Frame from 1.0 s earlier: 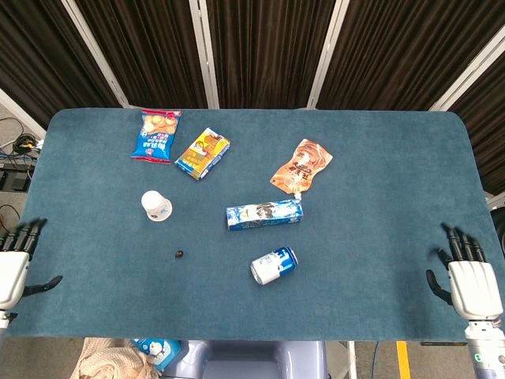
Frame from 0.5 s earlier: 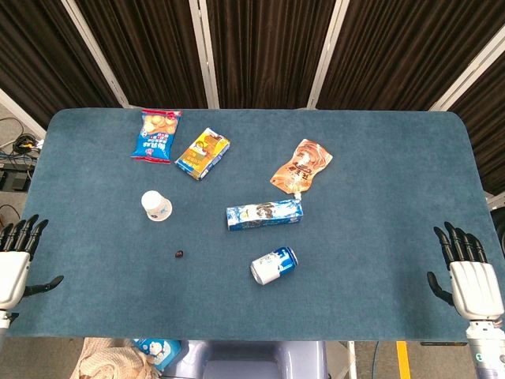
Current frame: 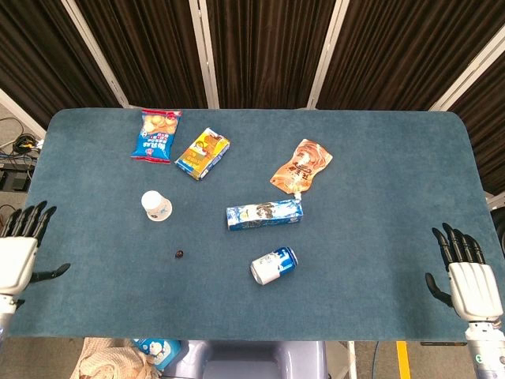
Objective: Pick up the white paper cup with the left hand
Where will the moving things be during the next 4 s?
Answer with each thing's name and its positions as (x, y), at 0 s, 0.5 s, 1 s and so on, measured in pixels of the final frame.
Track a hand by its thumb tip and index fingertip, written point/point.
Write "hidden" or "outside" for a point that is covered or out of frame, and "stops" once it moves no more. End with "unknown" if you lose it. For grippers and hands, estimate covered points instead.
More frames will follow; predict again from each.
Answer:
white paper cup: (157, 206) (157, 206) (157, 206) (157, 206) (163, 210) (167, 238) (170, 256) stops
left robot hand: (70, 265)/(56, 207) (98, 228)/(93, 175) (138, 218)/(137, 175) (151, 216)/(151, 185) (157, 217)/(156, 191) (159, 246)/(160, 218) (162, 264)/(166, 235) (165, 268)/(174, 222) (135, 265)/(136, 209)
right robot hand: (427, 273)/(434, 228) (426, 273)/(433, 228) (432, 275)/(442, 229) (439, 276)/(451, 229) (438, 276)/(450, 230) (437, 276)/(450, 230) (437, 274)/(450, 228) (438, 275)/(451, 229) (441, 276)/(453, 229)

